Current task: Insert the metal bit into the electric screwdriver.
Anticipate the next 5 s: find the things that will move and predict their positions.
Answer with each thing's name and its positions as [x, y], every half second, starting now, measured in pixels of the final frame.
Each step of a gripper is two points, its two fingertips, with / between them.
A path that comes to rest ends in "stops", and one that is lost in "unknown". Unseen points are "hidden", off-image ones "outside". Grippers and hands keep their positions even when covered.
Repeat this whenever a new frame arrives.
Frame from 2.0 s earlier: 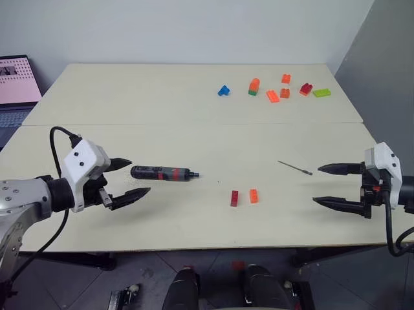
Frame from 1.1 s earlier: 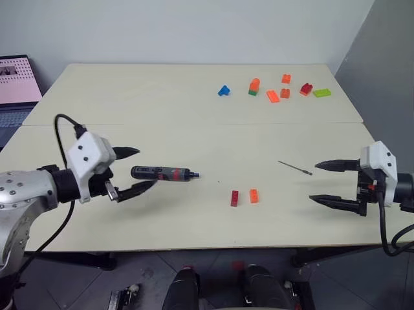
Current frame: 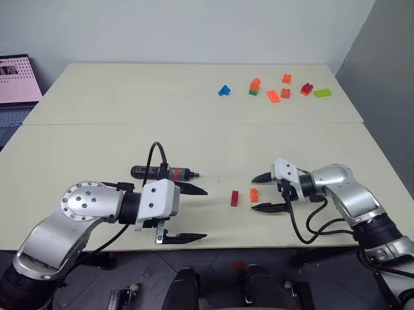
orange toy brick: [254, 196] [255, 195] [329, 163] [347, 167] stops
red toy brick: [234, 198] [234, 198] [234, 198] [234, 198] [234, 198] [234, 198] [234, 198] [261, 178] [360, 180] [361, 184] hidden
left gripper: [208, 194]/[207, 235] [210, 191]/[211, 231] [236, 179]/[237, 220] [249, 176]/[250, 216] [230, 180]/[230, 218] [192, 192]/[190, 229] [195, 191]/[195, 228] [215, 181]/[217, 222] [243, 176]/[244, 218] [238, 176]/[240, 216] [191, 160]/[190, 192]
right gripper: [251, 181]/[251, 207] [252, 189]/[252, 202] [331, 158]/[321, 167] [346, 163]/[340, 168] [346, 160]/[323, 169] [251, 177]/[244, 206] [231, 187]/[228, 207] [260, 171]/[254, 183] [364, 176]/[351, 177] [366, 176]/[345, 178] [312, 163]/[294, 190]

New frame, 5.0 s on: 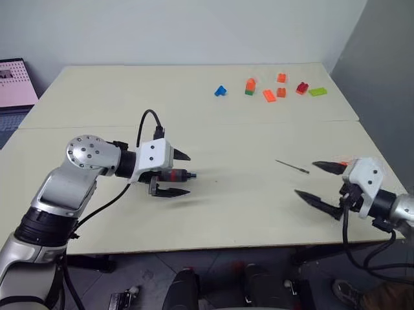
electric screwdriver: [164, 174] [164, 174] [164, 174] [164, 174] [162, 174] [213, 117] [217, 149] [211, 159] [202, 162] [216, 132] [223, 147]
left gripper: [191, 160]/[190, 192] [177, 164]/[177, 191] [181, 165]/[181, 187] [182, 167]/[183, 185] [182, 169]/[183, 183] [224, 94]/[234, 106] [222, 125]/[232, 133] [212, 136]/[223, 144] [199, 142]/[212, 150] [212, 110]/[227, 119] [221, 127]/[235, 135]
right gripper: [312, 163]/[294, 190] [265, 179]/[258, 210] [259, 180]/[251, 212] [258, 180]/[250, 212] [257, 180]/[250, 212] [278, 154]/[267, 188] [263, 141]/[252, 176] [261, 141]/[250, 175] [263, 147]/[253, 180] [304, 130]/[289, 155] [311, 149]/[301, 169]

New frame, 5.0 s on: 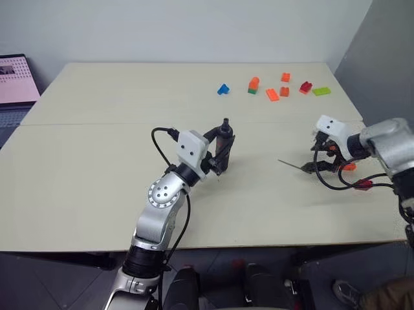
electric screwdriver: [223, 147] [222, 150] [219, 152] [215, 153] [208, 156] stops
metal screwdriver bit: [295, 168] [295, 168] [291, 159] [282, 135] [259, 97] [235, 79] [218, 80] [210, 92] [204, 100] stops
left gripper: [221, 127]/[235, 135] [220, 129]/[234, 138] [218, 130]/[231, 139] [214, 131]/[227, 140] [206, 135]/[219, 143] stops
right gripper: [311, 149]/[301, 169] [304, 157]/[297, 172] [296, 156]/[293, 161] [284, 135]/[282, 138] [258, 102]/[256, 105] [234, 84]/[232, 88] [216, 86]/[215, 89] [209, 97]/[207, 100] [203, 105]/[202, 107] [202, 108]/[201, 112] [203, 108]/[201, 111]

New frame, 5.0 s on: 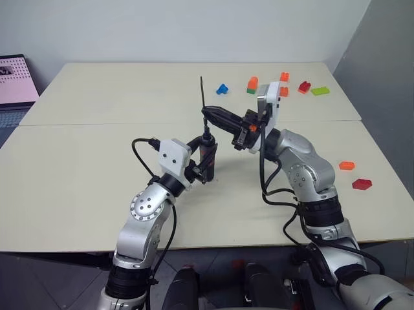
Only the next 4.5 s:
electric screwdriver: [207, 156] [207, 156] [207, 156] [208, 156] [208, 156] [204, 152] [185, 138] [201, 145] [201, 138] [199, 139]
metal screwdriver bit: [204, 103] [207, 105] [207, 110] [208, 111] [208, 112] [215, 107] [231, 139] [242, 156] [242, 150] [239, 151]
left gripper: [204, 136]/[217, 143] [204, 136]/[217, 143] [204, 136]/[218, 144] [206, 137]/[219, 145] [205, 137]/[219, 145] [205, 130]/[217, 139] [199, 132]/[200, 146] [212, 140]/[210, 158] [202, 130]/[207, 159] [153, 132]/[170, 155]
right gripper: [203, 108]/[201, 111] [206, 109]/[204, 112] [207, 115]/[205, 118] [209, 119]/[207, 123] [208, 115]/[198, 140] [235, 110]/[225, 139] [276, 124]/[266, 160] [269, 145]/[263, 181] [276, 142]/[268, 177] [290, 141]/[279, 172]

